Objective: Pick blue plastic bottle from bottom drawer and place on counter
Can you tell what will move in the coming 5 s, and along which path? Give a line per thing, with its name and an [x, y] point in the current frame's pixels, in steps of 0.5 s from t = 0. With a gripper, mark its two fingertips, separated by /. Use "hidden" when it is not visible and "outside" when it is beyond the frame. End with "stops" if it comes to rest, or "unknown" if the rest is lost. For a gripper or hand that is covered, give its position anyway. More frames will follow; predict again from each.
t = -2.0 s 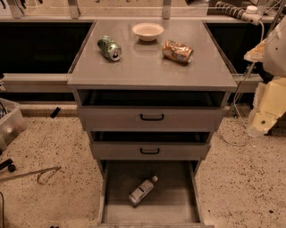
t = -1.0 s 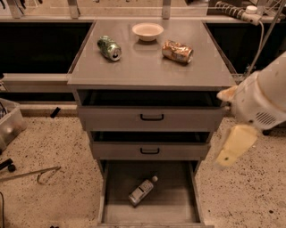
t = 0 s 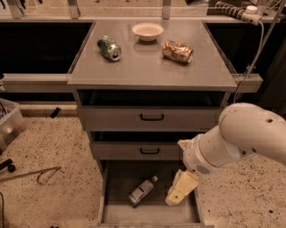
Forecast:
robot gripper: [178, 142]/[169, 203] [174, 151]/[166, 207] [170, 159]/[163, 212] [167, 162]/[160, 211] [164, 164]/[156, 211] [159, 165]/[153, 209] [151, 161]/[152, 204] [150, 161]/[155, 202] [151, 157]/[155, 197] [147, 160]/[152, 198] [144, 163]/[150, 198]

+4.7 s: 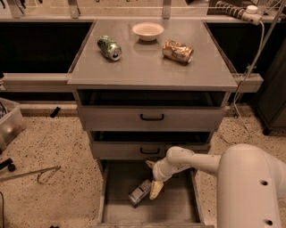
clear plastic bottle with blue-white label: [143, 191] [143, 191] [143, 191] [143, 191] [143, 191] [142, 193] [141, 195] [142, 197] [146, 198] [151, 199] [156, 198]
robot gripper: [146, 161]/[151, 198] [143, 164]/[149, 199] [140, 167]/[147, 199] [140, 170]/[146, 203] [141, 175]/[146, 207] [140, 179]/[145, 206] [140, 184]/[144, 204] [142, 187]/[145, 203] [148, 189]/[148, 205] [153, 190]/[152, 207] [159, 190]/[157, 206]

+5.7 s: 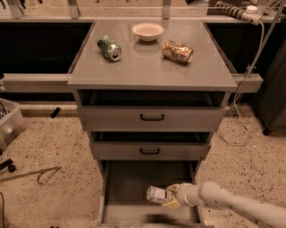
clear plastic bottle with blue-white label: [163, 196] [164, 182] [165, 167] [166, 158] [168, 149] [174, 111] [177, 73] [174, 67] [168, 49] [155, 37] [143, 39]
robot gripper: [166, 189]/[163, 205] [168, 174]/[164, 191] [171, 159]/[165, 178] [172, 149]/[166, 168] [174, 140]/[168, 160] [182, 100]/[174, 125] [185, 61]/[176, 89] [182, 55]/[173, 82] [177, 36]/[167, 64] [162, 24]/[156, 51] [147, 26]/[144, 51]

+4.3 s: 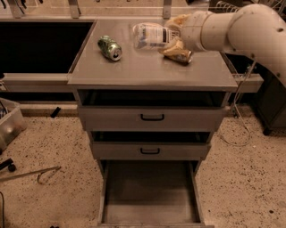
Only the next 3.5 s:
clear plastic bottle with blue-white label: [159, 37] [147, 38] [145, 45] [148, 54] [150, 63] [149, 67] [149, 65] [150, 63]
robot gripper: [166, 24]/[160, 52] [152, 25]/[148, 51] [149, 32]/[147, 57] [151, 41]/[150, 65] [153, 50]/[153, 74] [153, 53]/[153, 77] [152, 52]/[152, 76] [152, 50]/[152, 74]

